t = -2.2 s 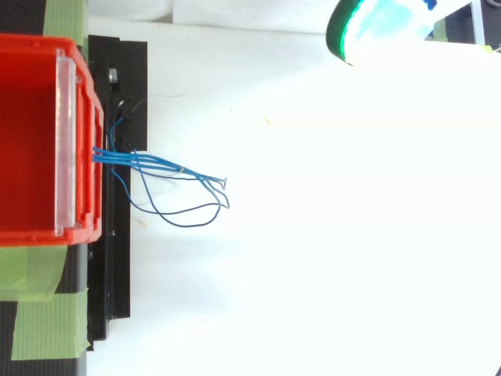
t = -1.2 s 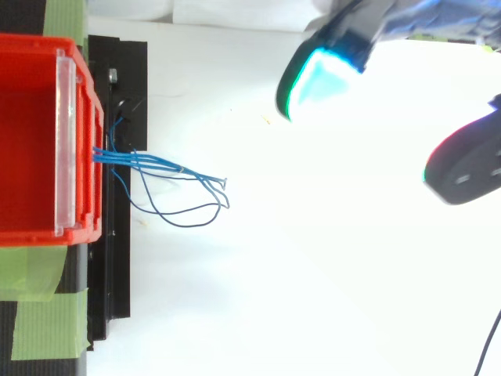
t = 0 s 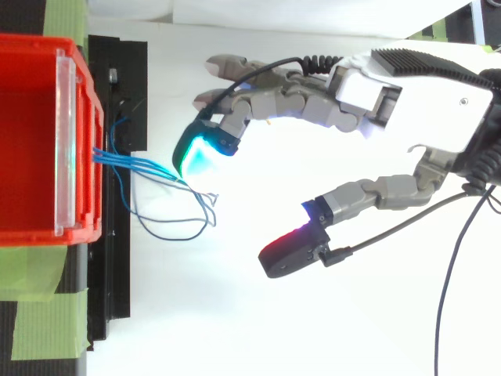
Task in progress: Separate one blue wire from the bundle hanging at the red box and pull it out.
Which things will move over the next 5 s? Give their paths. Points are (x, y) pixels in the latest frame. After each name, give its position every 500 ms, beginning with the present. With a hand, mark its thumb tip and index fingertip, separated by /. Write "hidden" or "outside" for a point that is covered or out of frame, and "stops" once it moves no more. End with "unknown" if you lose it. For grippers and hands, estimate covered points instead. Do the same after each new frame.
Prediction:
blue wire: (164, 170) (167, 166) (166, 172) (166, 173) (166, 172) (165, 173) (165, 173) (170, 172) (174, 167) (177, 161) (175, 162)
blue wire: (164, 189) (168, 185) (167, 188) (166, 188) (166, 188) (166, 188) (166, 189) (170, 186) (174, 182) stops
blue wire: (160, 195) (165, 189) (170, 194) (170, 195) (170, 196) (169, 199) (169, 199) (174, 196) (177, 191) (178, 186) (173, 193)
five-fingered robot hand: (258, 244)/(193, 179) (248, 221)/(184, 156) (214, 221)/(155, 156) (206, 215)/(156, 157) (203, 213)/(160, 160) (196, 222)/(156, 167) (189, 228)/(154, 177) (187, 227)/(157, 181) (187, 218)/(162, 176) (189, 206)/(165, 170) (192, 190)/(171, 154)

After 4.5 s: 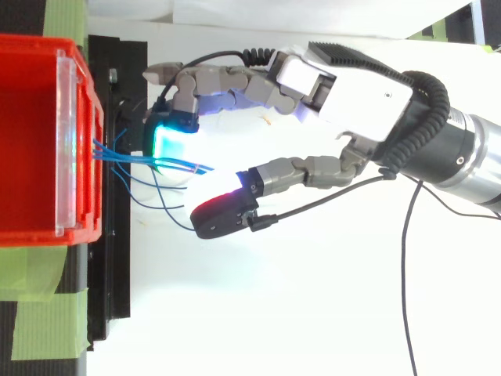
blue wire: (177, 161) (175, 162) (175, 162) (175, 162) (175, 162) (175, 162) (175, 161) (172, 165) (169, 173) (177, 178) (179, 210)
blue wire: (176, 178) (175, 178) (175, 179) (175, 179) (175, 179) (175, 178) (175, 177) (173, 182) (171, 191) (175, 203) (179, 232)
blue wire: (178, 186) (173, 193) (173, 190) (174, 186) (174, 188) (170, 185) (170, 185) (169, 190) (168, 198) (176, 206) (186, 237)
five-fingered robot hand: (189, 206)/(165, 170) (192, 190)/(171, 154) (192, 188)/(173, 153) (191, 190)/(174, 155) (184, 195)/(168, 159) (184, 194)/(167, 158) (183, 193)/(168, 159) (181, 196)/(166, 168) (179, 202)/(162, 180) (187, 206)/(171, 189) (203, 238)/(186, 231)

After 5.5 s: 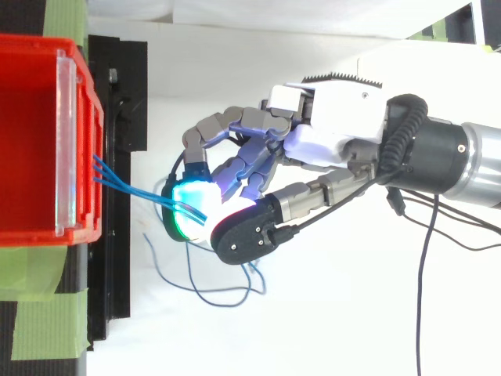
blue wire: (187, 207) (186, 205) (186, 203) (213, 213) (183, 205) (208, 216) (202, 205) (206, 204) (198, 202) (197, 203) (205, 207)
blue wire: (197, 241) (190, 236) (182, 230) (229, 219) (193, 239) (215, 220) (211, 222) (216, 217) (201, 218) (197, 224) (214, 220)
blue wire: (196, 243) (196, 240) (196, 238) (200, 235) (189, 237) (220, 237) (216, 239) (231, 237) (208, 225) (211, 223) (222, 218)
five-fingered robot hand: (210, 233)/(193, 233) (211, 231)/(193, 233) (211, 230)/(193, 233) (210, 228)/(193, 233) (210, 228)/(193, 233) (210, 228)/(193, 233) (209, 216)/(195, 226) (210, 210)/(200, 224) (210, 214)/(199, 228) stops

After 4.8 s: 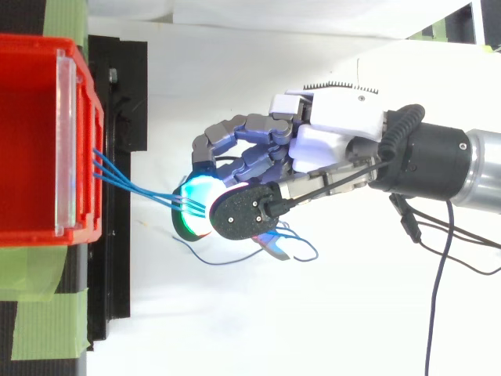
blue wire: (204, 207) (206, 207) (206, 207) (212, 190) (224, 148) (233, 115) (231, 120) (228, 125) (227, 131) (226, 135) (225, 138)
blue wire: (213, 223) (214, 215) (214, 215) (220, 202) (233, 166) (242, 137) (239, 138) (236, 138) (234, 141) (233, 144) (232, 147)
blue wire: (222, 219) (221, 216) (221, 216) (227, 201) (238, 167) (246, 141) (243, 143) (240, 144) (238, 145) (237, 148) (236, 151)
five-fingered robot hand: (210, 215)/(199, 229) (210, 215)/(199, 229) (210, 215)/(200, 230) (216, 199)/(204, 212) (239, 159)/(227, 166) (257, 128)/(244, 129) (255, 133)/(242, 132) (253, 138)/(238, 132) (254, 145)/(236, 132) (255, 154)/(235, 134) (256, 163)/(235, 137)

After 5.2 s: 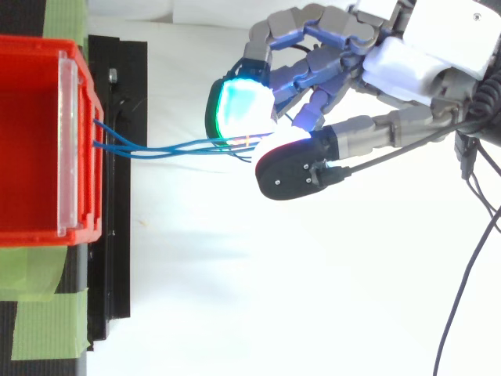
blue wire: (225, 139) (222, 140) (224, 142) (225, 143) (226, 144) (228, 143) (226, 144) (215, 142) (211, 136) (216, 140) (220, 154)
blue wire: (232, 148) (229, 150) (231, 151) (233, 152) (233, 154) (236, 155) (232, 160) (204, 174) (173, 182) stops
blue wire: (236, 152) (233, 152) (235, 154) (236, 157) (237, 159) (241, 160) (242, 164) (216, 179) (180, 186) stops
five-fingered robot hand: (256, 167)/(235, 139) (260, 175)/(235, 139) (258, 166)/(234, 141) (255, 159)/(233, 144) (251, 155)/(233, 145) (250, 154)/(235, 145) (250, 155)/(236, 145) (251, 153)/(236, 142) (253, 145)/(240, 133) (260, 147)/(253, 131) (273, 162)/(267, 148)

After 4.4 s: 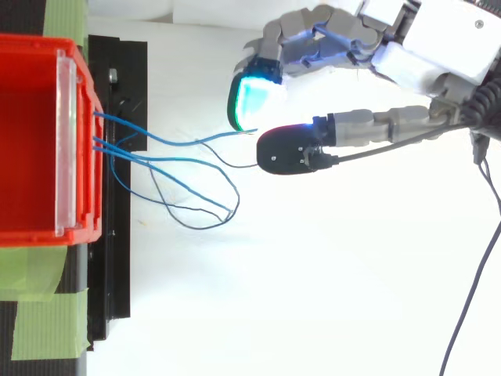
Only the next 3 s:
blue wire: (215, 137) (219, 151) (223, 161) (228, 155) stops
five-fingered robot hand: (258, 144)/(250, 128) (271, 159)/(265, 144) (285, 169)/(279, 156) (301, 162)/(290, 151) stops

